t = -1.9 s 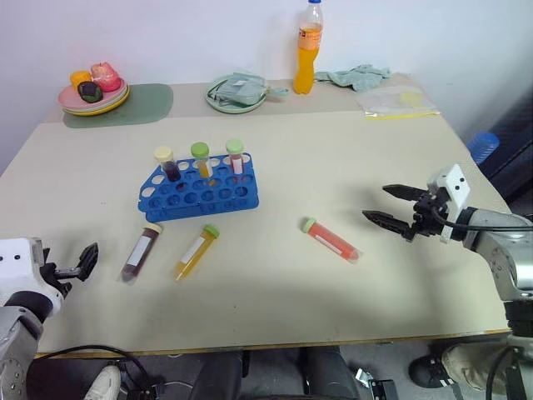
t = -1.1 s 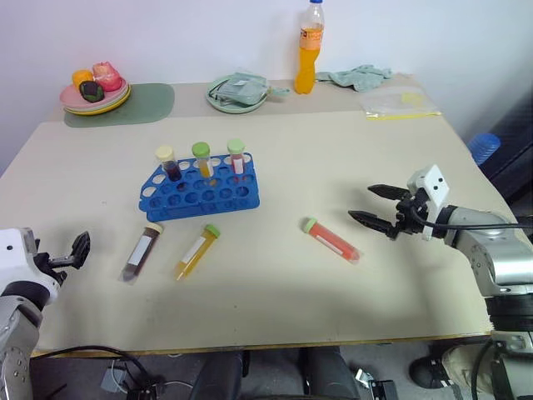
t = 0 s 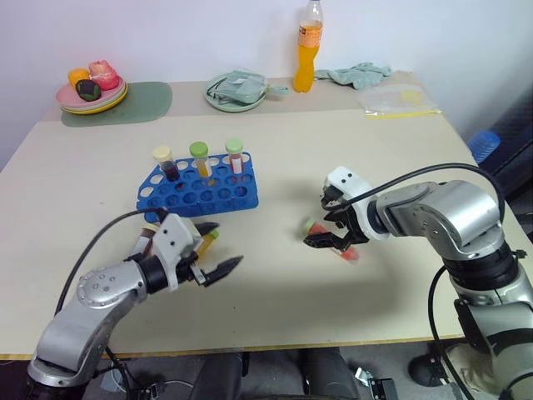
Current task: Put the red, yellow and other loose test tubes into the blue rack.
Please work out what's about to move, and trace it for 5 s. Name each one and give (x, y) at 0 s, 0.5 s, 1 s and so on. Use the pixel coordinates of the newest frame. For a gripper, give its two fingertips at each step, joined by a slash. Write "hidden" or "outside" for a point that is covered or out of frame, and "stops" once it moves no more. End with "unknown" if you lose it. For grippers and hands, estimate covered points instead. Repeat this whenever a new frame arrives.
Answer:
red test tube with light green cap: (331, 240) (328, 241) (278, 204) (228, 168) (230, 174) (231, 180) (229, 182) (231, 182) (232, 182) stops
yellow test tube with green cap: (197, 252) (193, 254) (192, 254) (192, 253) (188, 254) (186, 255) (185, 255) (187, 255) stops
dark brown test tube with cream cap: (139, 253) (137, 254) (136, 254) (134, 253) (132, 255) (130, 256) (129, 257) (130, 256) (122, 252) (129, 250) (127, 251)
left gripper: (220, 224)/(243, 256) (241, 254)/(259, 295) (185, 233)/(213, 258) (129, 212)/(167, 221) (136, 209)/(174, 219) (144, 204)/(182, 215) (130, 225)/(154, 233) (120, 239)/(131, 245) (148, 219)/(157, 223) (202, 240)/(217, 248) (191, 242)/(204, 248)
right gripper: (303, 241)/(324, 218) (316, 238)/(331, 224) (266, 201)/(282, 190) (217, 163)/(234, 155) (211, 166)/(234, 152) (202, 167)/(232, 145) (219, 196)/(240, 164) (239, 230)/(249, 189) (243, 238)/(254, 198) (245, 243)/(255, 202) (246, 245)/(256, 204)

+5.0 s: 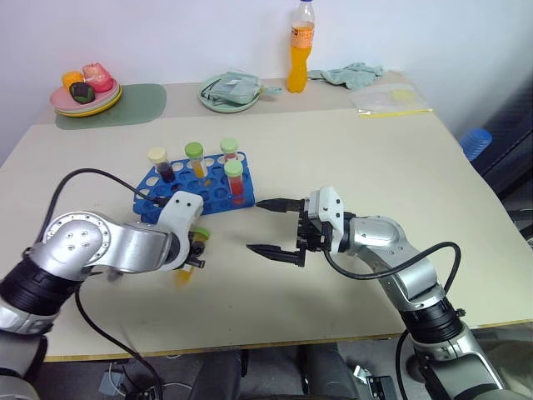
yellow test tube with green cap: (191, 257) (198, 226) (206, 195) (212, 169) (209, 180) (206, 186) (204, 187) (202, 187) (202, 187) (204, 187) (207, 186)
dark brown test tube with cream cap: (127, 251) (129, 250) (131, 249) (132, 248) (132, 248) (132, 249) (129, 250) (127, 252) (107, 234) (62, 189) (121, 170)
left gripper: (191, 242)/(204, 248) (195, 213)/(210, 217) (200, 184)/(215, 186) (202, 159)/(218, 159) (195, 163)/(219, 165) (180, 172)/(216, 174) (157, 202)/(184, 205) (134, 231)/(152, 235) (106, 227)/(121, 231) (52, 185)/(71, 187) (109, 167)/(129, 166)
right gripper: (246, 245)/(256, 204) (250, 240)/(263, 202) (255, 235)/(270, 201) (258, 231)/(276, 199) (257, 230)/(275, 199) (256, 231)/(273, 199) (255, 235)/(270, 202) (255, 239)/(268, 205) (253, 250)/(263, 212) (253, 259)/(261, 219) (252, 259)/(260, 219)

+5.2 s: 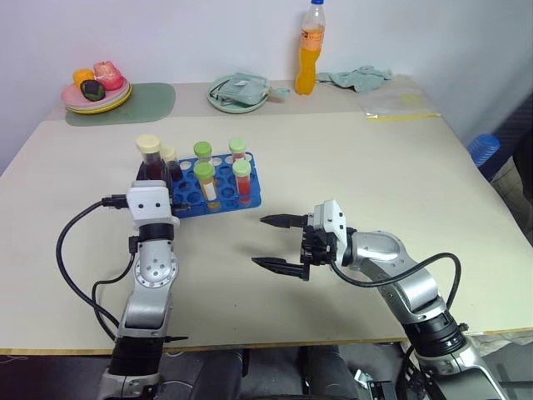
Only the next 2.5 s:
dark brown test tube with cream cap: (155, 165) (170, 173) (170, 176) (170, 180) (166, 188) (166, 188)
left gripper: (143, 162)/(163, 160) (159, 169)/(177, 166) (160, 172)/(178, 167) (154, 177)/(176, 170) (117, 192)/(159, 190) (85, 231)/(127, 239)
right gripper: (252, 258)/(260, 219) (252, 256)/(261, 217) (252, 255)/(261, 217) (255, 252)/(264, 214) (279, 235)/(292, 201) (331, 211)/(349, 185)

